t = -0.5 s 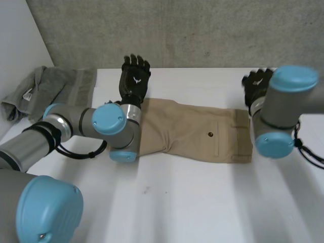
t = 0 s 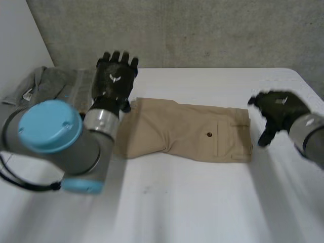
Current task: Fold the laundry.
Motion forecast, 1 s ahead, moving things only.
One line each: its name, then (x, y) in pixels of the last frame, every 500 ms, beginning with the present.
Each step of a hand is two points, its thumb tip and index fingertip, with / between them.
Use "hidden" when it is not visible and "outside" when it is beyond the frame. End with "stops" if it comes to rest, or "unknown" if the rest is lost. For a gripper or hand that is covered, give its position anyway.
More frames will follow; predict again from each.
left black robot hand: (127, 110)/(135, 58) (124, 140)/(131, 89) (124, 140)/(132, 89)
right black robot hand: (261, 144)/(250, 103) (244, 159)/(237, 137) (267, 139)/(261, 132)

